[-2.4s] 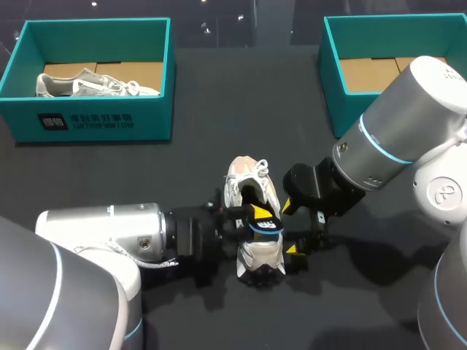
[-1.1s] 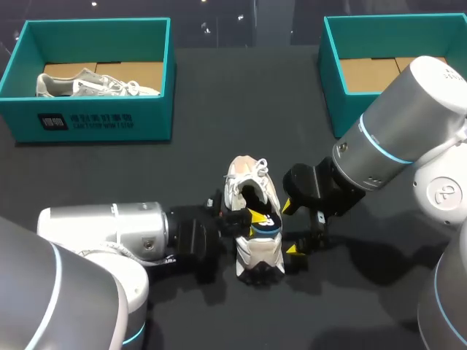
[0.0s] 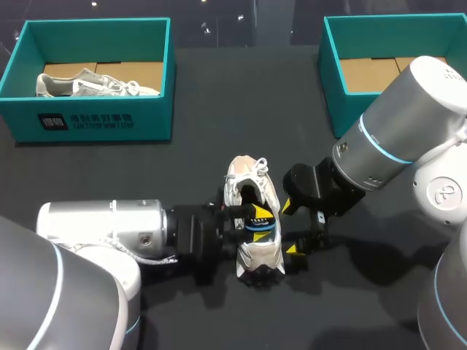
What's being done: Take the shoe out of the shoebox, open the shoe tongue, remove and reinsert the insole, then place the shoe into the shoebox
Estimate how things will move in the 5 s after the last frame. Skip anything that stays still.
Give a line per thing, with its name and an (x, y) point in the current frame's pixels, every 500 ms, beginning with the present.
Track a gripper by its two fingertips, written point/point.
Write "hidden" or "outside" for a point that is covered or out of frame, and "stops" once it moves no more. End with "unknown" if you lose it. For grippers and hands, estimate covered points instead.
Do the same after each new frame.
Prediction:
robot's left gripper: (271, 219)/(270, 230) (269, 228)/(269, 230) (266, 223)/(266, 225) (271, 217)/(270, 227) (265, 219)/(263, 233) (263, 232)/(263, 234) (267, 227)/(266, 229) (267, 222)/(264, 234) (260, 222)/(256, 235) (243, 222)/(237, 235) (220, 214)/(213, 225)
robot's right gripper: (290, 255)/(286, 219) (290, 255)/(286, 219) (290, 255)/(286, 219) (290, 255)/(286, 219) (290, 255)/(286, 219) (290, 255)/(286, 219) (290, 255)/(286, 219) (290, 255)/(286, 219) (292, 253)/(288, 218) (315, 249)/(310, 213) (345, 248)/(338, 212)

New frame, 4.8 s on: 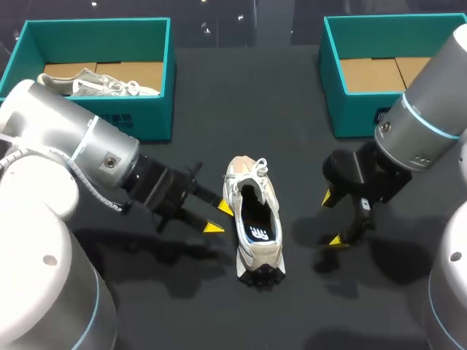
robot's left gripper: (230, 217)/(223, 230) (208, 207)/(199, 217) (182, 201)/(182, 201) (186, 199)/(186, 200) (203, 205)/(203, 205) (224, 210)/(224, 211) (228, 211)/(228, 211) (244, 224)/(243, 224) (246, 232)/(246, 232) (248, 238)/(248, 238) (253, 239)/(252, 239)
robot's right gripper: (333, 247)/(326, 211) (360, 248)/(352, 212) (373, 252)/(365, 216) (374, 251)/(367, 215) (392, 239)/(390, 204) (396, 242)/(394, 206) stops

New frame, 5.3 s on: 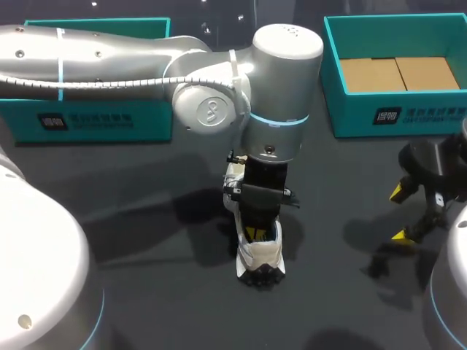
robot's left gripper: (254, 237)/(254, 237) (247, 244)/(247, 244) (257, 239)/(257, 239) (243, 238)/(243, 238) (250, 247)/(250, 247) (250, 237)/(250, 237) (244, 245)/(243, 245) (253, 246)/(253, 246) (260, 255)/(259, 255) (262, 242)/(262, 242) (259, 227)/(257, 227)

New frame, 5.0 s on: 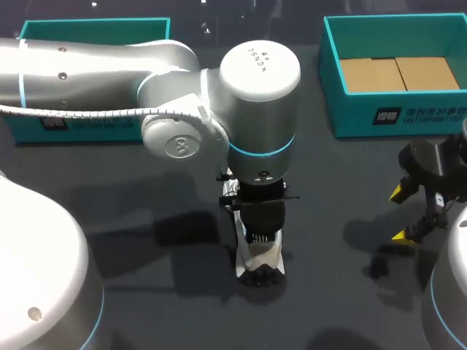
robot's left gripper: (259, 227)/(257, 227) (266, 226)/(249, 228) (275, 222)/(244, 226) (271, 218)/(249, 221) (273, 214)/(247, 218) (273, 214)/(247, 218) (272, 212)/(245, 217) (266, 216)/(246, 219) (270, 211)/(242, 217) (270, 206)/(237, 213) (268, 195)/(235, 203)

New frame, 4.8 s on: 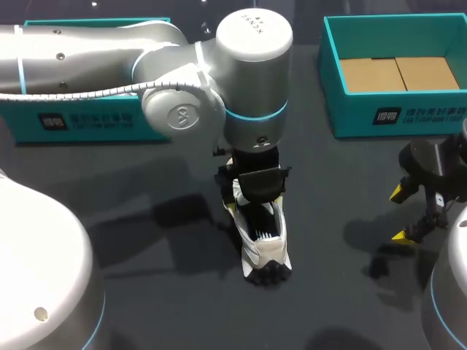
robot's left gripper: (270, 199)/(235, 207) (267, 187)/(235, 195) (262, 168)/(233, 176) (256, 154)/(236, 160) (256, 161)/(239, 166) (256, 191)/(242, 194) (261, 208)/(252, 210) (259, 218)/(248, 221) (268, 211)/(244, 220) (268, 205)/(226, 222) (262, 207)/(232, 238)

